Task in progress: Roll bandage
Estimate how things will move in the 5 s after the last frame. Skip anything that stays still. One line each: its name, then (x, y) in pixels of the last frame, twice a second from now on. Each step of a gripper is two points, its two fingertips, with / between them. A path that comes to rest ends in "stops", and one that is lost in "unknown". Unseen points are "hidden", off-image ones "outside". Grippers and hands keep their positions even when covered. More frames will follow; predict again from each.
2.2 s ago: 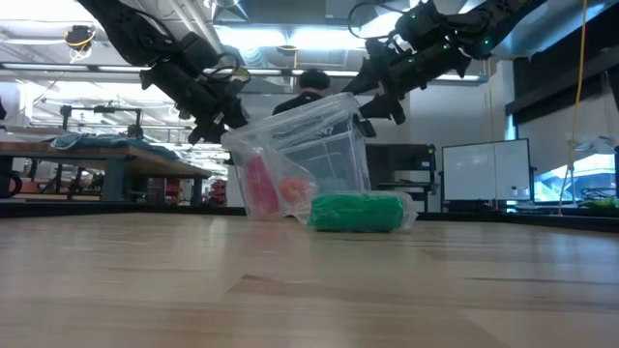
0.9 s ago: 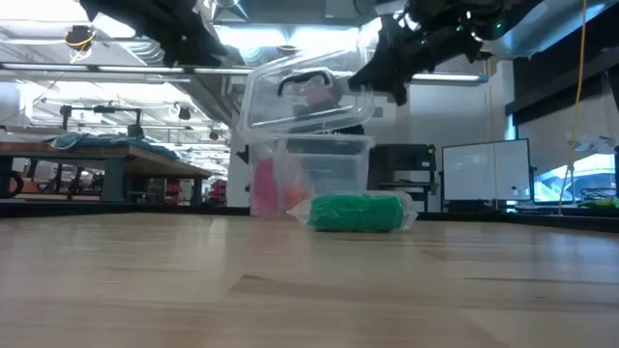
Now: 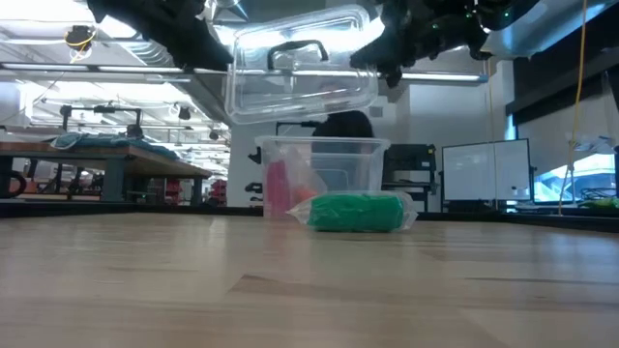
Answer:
clear lid with black handle: (302, 65) (356, 70) (454, 118) (498, 153) (501, 170) (508, 208) (507, 208) (512, 220) (515, 227) stops
robot's left gripper: (227, 70)/(231, 64) (228, 70)/(231, 64) (246, 76)/(249, 69) (262, 97)/(265, 92) (268, 91)/(270, 84) (266, 94)/(268, 88) (269, 93)/(270, 85) (271, 134)/(274, 121) (257, 213)/(272, 198) (281, 220)/(298, 203) (312, 196)/(324, 179)
robot's right gripper: (352, 60)/(351, 64) (386, 57)/(386, 59) (486, 79)/(488, 79) (534, 137)/(535, 135) (535, 149)/(536, 146) (564, 141)/(561, 147) (458, 103)/(454, 120) (412, 166)/(413, 170) (381, 201)/(387, 199) (373, 211)/(379, 206) (373, 215)/(378, 211)

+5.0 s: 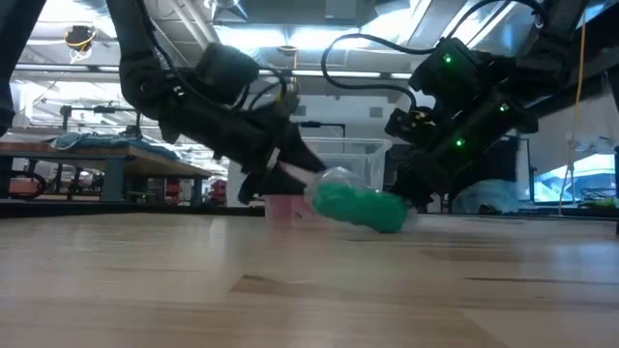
bagged green bandage roll: (359, 202) (351, 192) (335, 131) (321, 91) (330, 145) (354, 110) (355, 92) (357, 77) (356, 80) (352, 119) (359, 157)
robot's left gripper: (312, 196)/(324, 179) (319, 185)/(320, 185) (313, 71)/(313, 71) (315, 15)/(315, 15) (337, 102)/(337, 102) (352, 74)/(352, 74) (353, 34)/(353, 34) (355, 24)/(355, 24) (320, 56)/(326, 55) (252, 86)/(261, 85) (252, 92)/(261, 91)
robot's right gripper: (373, 215)/(378, 211) (376, 214)/(380, 209) (422, 111)/(425, 118) (419, 114)/(424, 120) (415, 129)/(421, 133) (397, 93)/(404, 92) (383, 52)/(386, 51) (383, 65)/(383, 65) (383, 59)/(383, 59) (374, 108)/(374, 108) (362, 131)/(363, 131)

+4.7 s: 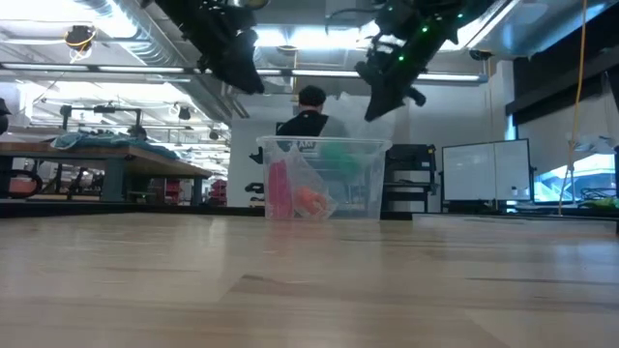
clear lid with black handle: (515, 227) (515, 227) (515, 227) (515, 227) (515, 227) (513, 227) (507, 227) (478, 228) (449, 230) (420, 231) (421, 231)
bagged green bandage roll: (354, 138) (363, 170) (369, 182) stops
robot's left gripper: (252, 92)/(260, 91) (256, 89)/(264, 88) (257, 88)/(265, 86) (257, 89)/(265, 88) (257, 106)/(263, 106) (254, 116)/(258, 116) (254, 113)/(259, 110) (254, 113)/(257, 108) (251, 128)/(252, 124) (275, 140)/(276, 138) (299, 189)/(302, 193)
robot's right gripper: (368, 118)/(369, 118) (367, 138)/(368, 139) (363, 147)/(374, 151) (386, 109)/(399, 115) (447, 115)/(455, 115) (484, 201)/(500, 197) (475, 228)/(491, 227) (460, 226)/(473, 231) (452, 218)/(459, 231) (383, 177)/(384, 196) (451, 143)/(450, 158)

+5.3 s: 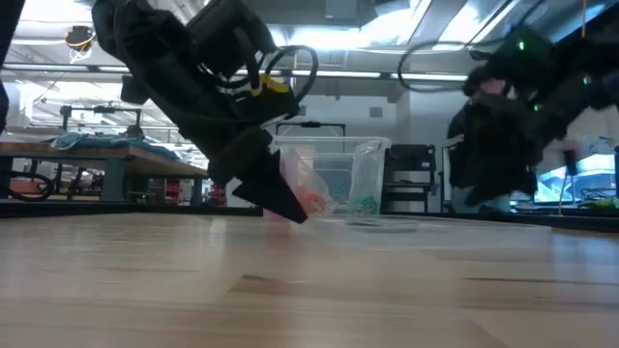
clear lid with black handle: (423, 231) (427, 232) (429, 232) (431, 233) (433, 233) (435, 234) (433, 235) (432, 217) (446, 165) (467, 97) (487, 29)
robot's left gripper: (300, 211)/(303, 217) (298, 225)/(301, 233) (302, 226)/(305, 235) (303, 226)/(306, 236) (302, 227)/(305, 236) (297, 241)/(299, 244) (293, 242)/(297, 243) (293, 241)/(297, 243) (275, 170)/(270, 167) (265, 94)/(262, 89) outside
robot's right gripper: (459, 185)/(467, 201) (460, 219)/(471, 238) (448, 213)/(463, 242) (441, 208)/(452, 233) (438, 204)/(446, 225) (447, 212)/(461, 235) (432, 212)/(446, 234) (441, 225)/(446, 231) (448, 229)/(448, 230) (410, 163)/(410, 164) (400, 81)/(400, 81)

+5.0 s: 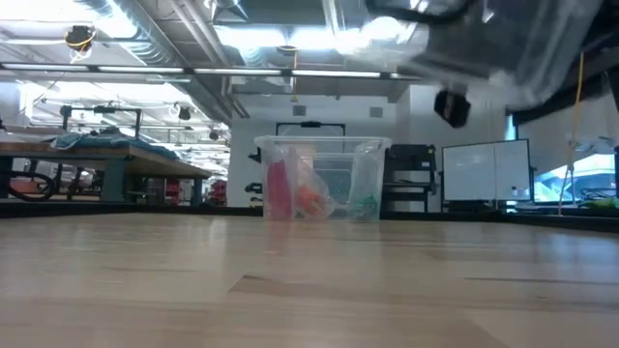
clear plastic box: (323, 178) (323, 178) (323, 178) (323, 178) (323, 178) (323, 178) (323, 178) (323, 178) (318, 178) (313, 178) (308, 178)
clear lid with black handle: (488, 24) (435, 5) (430, 5) (424, 2) (384, 6) (327, 8) (288, 17) (298, 53) (298, 81) (298, 109) (298, 136)
bagged green bandage roll: (366, 184) (366, 184) (366, 184) (366, 184) (366, 184) (366, 184) (366, 184) (366, 184) (360, 184) (355, 184) (350, 184)
bagged pink item: (278, 187) (278, 187) (278, 187) (278, 187) (278, 187) (278, 187) (278, 187) (278, 187) (273, 187) (269, 187) (265, 187)
robot's left gripper: outside outside outside outside outside outside outside (287, 45)/(287, 45) (281, 55)/(281, 55) (297, 102)/(297, 102) (305, 134)/(305, 135)
robot's right gripper: (399, 75)/(399, 75) (377, 16)/(377, 16) (376, 16)/(376, 16) (371, 11)/(371, 11) outside/(369, 5) (422, 4)/(416, 28) (424, 55)/(423, 71) (418, 103)/(426, 110) (396, 140)/(404, 145) (371, 152)/(379, 157) (372, 154)/(380, 159)

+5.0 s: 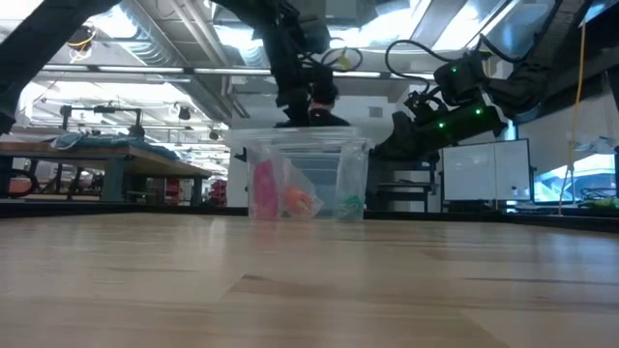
clear plastic box: (308, 178) (304, 178) (300, 177) (300, 177) (298, 177) (287, 177) (284, 177) (281, 177) stops
clear lid with black handle: (298, 136) (298, 136) (299, 135) (299, 135) (297, 136) (287, 136) (284, 136) (281, 137) (279, 137) stops
bagged green bandage roll: (350, 184) (348, 184) (343, 184) (343, 184) (341, 184) (329, 184) (325, 184) (323, 184) stops
bagged pink item: (265, 187) (263, 187) (256, 187) (256, 187) (254, 187) (245, 187) (242, 187) (240, 187) (237, 187) stops
bagged orange item: (298, 193) (295, 193) (291, 193) (291, 193) (289, 193) (278, 193) (275, 193) (272, 193) (270, 193) stops
robot's left gripper: (305, 134)/(305, 135) (317, 135)/(317, 136) (310, 143)/(310, 143) (310, 151)/(309, 152) (309, 149)/(309, 150) (297, 145)/(297, 146) (297, 151)/(296, 152) (297, 152)/(297, 153) (300, 164)/(299, 165) (302, 151)/(302, 151) (286, 95)/(288, 95)
robot's right gripper: (372, 154)/(380, 159) (369, 153)/(376, 158) (370, 156)/(377, 161) (396, 157)/(404, 159) (368, 174)/(376, 177) (363, 169)/(371, 173) (356, 166)/(364, 167) (348, 149)/(357, 149) (341, 138)/(349, 139) (346, 138)/(354, 139) (356, 101)/(364, 104)

